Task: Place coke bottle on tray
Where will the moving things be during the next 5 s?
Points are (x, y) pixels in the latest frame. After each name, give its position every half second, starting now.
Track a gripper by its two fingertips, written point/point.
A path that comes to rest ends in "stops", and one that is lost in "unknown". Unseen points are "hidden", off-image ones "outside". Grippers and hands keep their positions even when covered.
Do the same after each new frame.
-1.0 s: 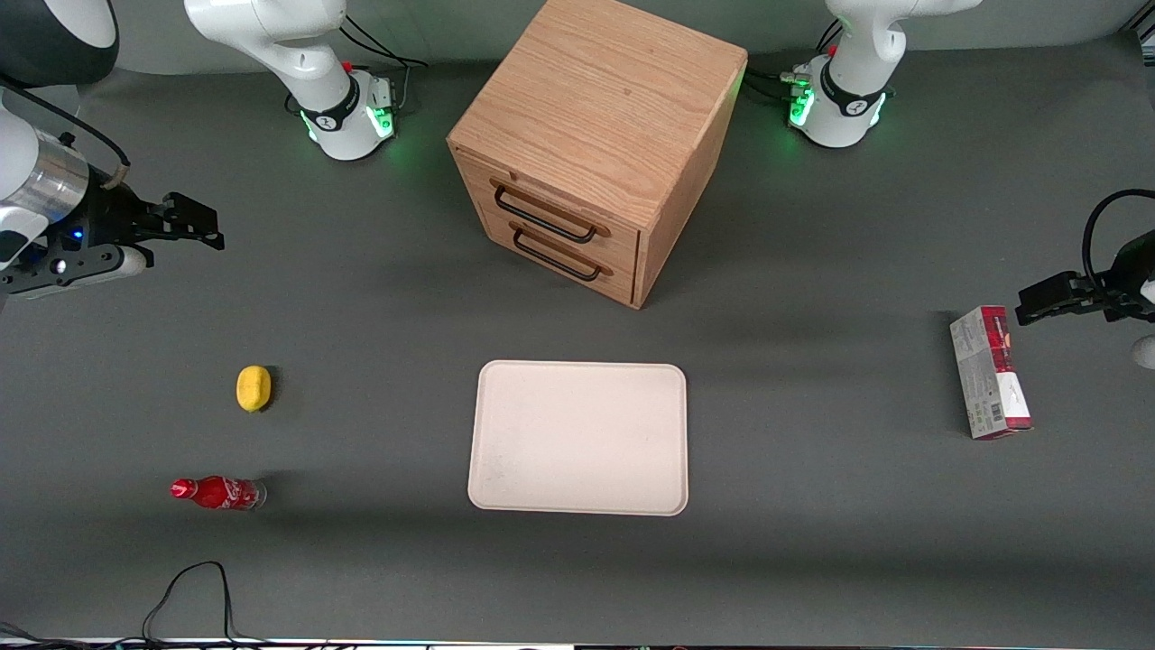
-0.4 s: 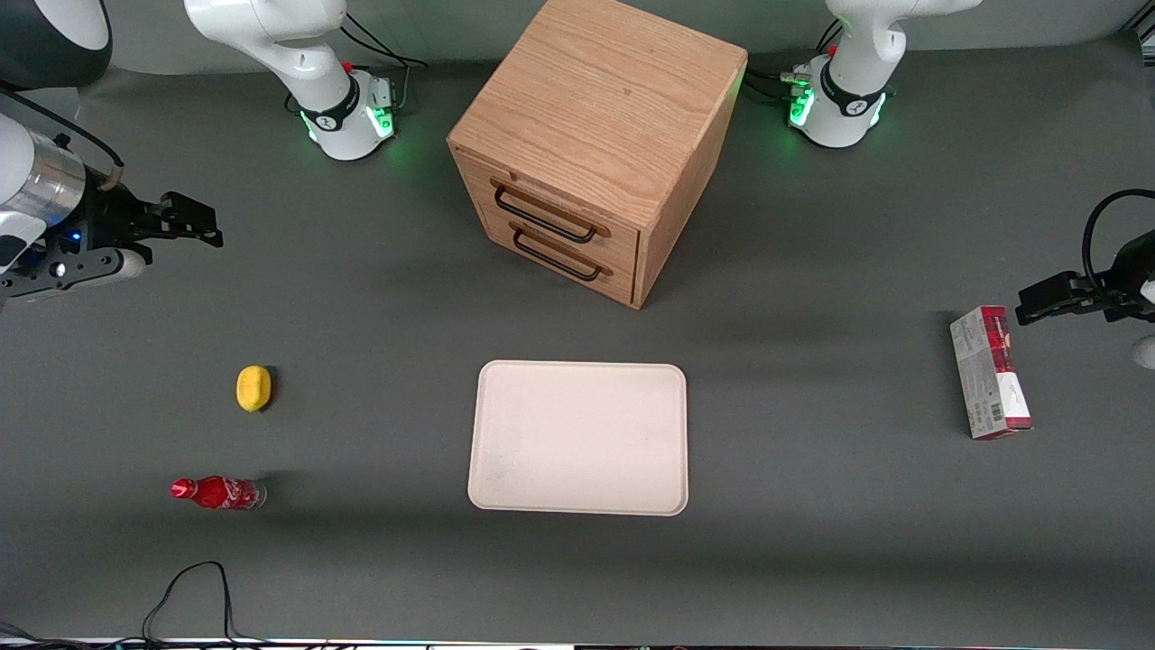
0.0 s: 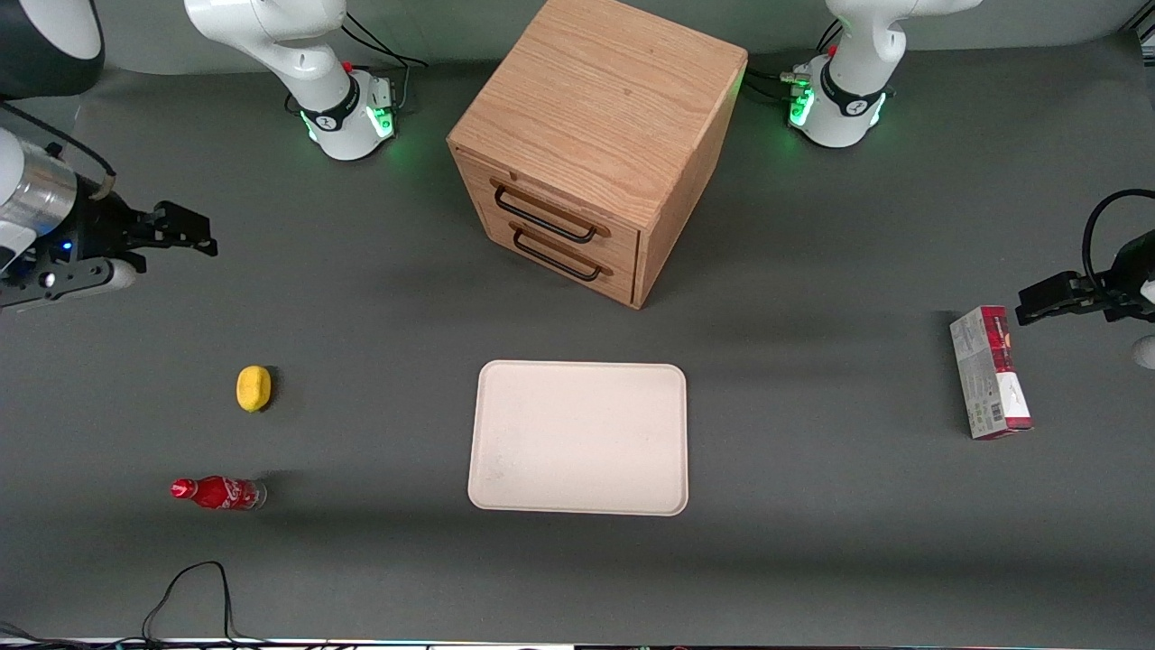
red coke bottle: (222, 493) (222, 493) (222, 493) (222, 493) (222, 493) (222, 493) (222, 493) (222, 493) (207, 408) (190, 312) (224, 290)
gripper: (149, 266)/(214, 250) (53, 342)/(124, 333) (48, 445)/(115, 436) (112, 485)/(172, 477) (159, 494)/(214, 485) (159, 498)/(213, 489) (178, 498)/(202, 494) (179, 498)/(198, 495) (127, 436)/(148, 432) (111, 294)/(134, 288) (148, 265)/(170, 260)

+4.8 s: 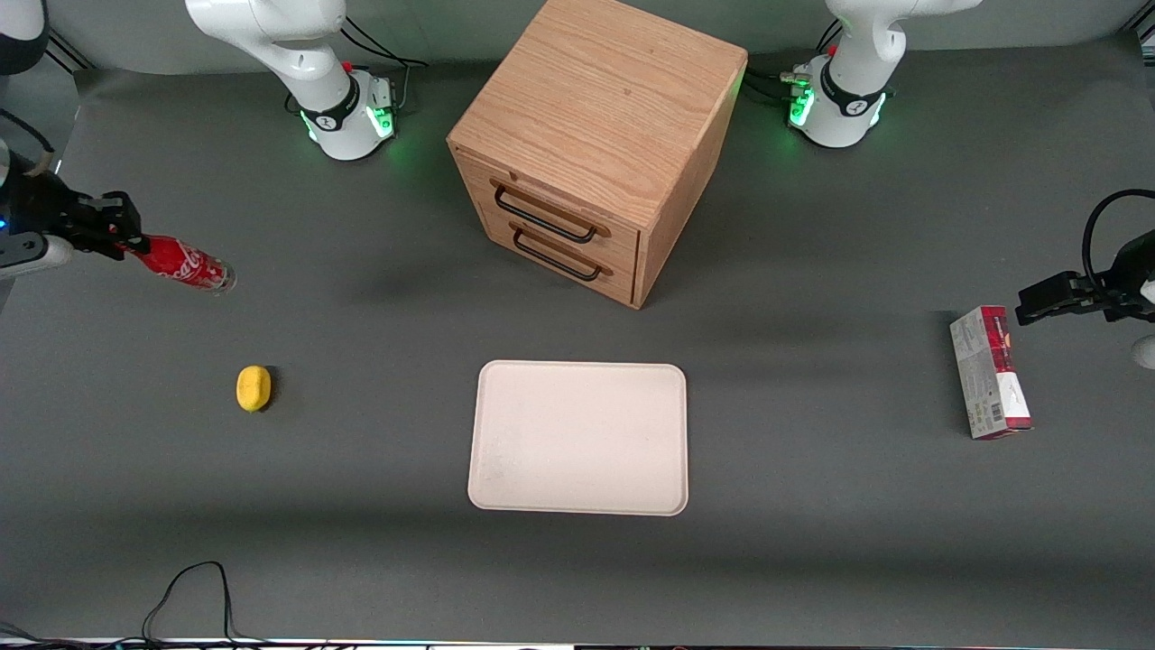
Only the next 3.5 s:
red coke bottle: (180, 262) (273, 322) (376, 392) (481, 462) (486, 470) stops
gripper: (126, 255)/(148, 249) (217, 312)/(239, 309) (391, 434)/(410, 435) (450, 460)/(468, 462) (451, 466)/(469, 468) (447, 467)/(479, 471) (421, 459)/(477, 465) (303, 393)/(365, 389)

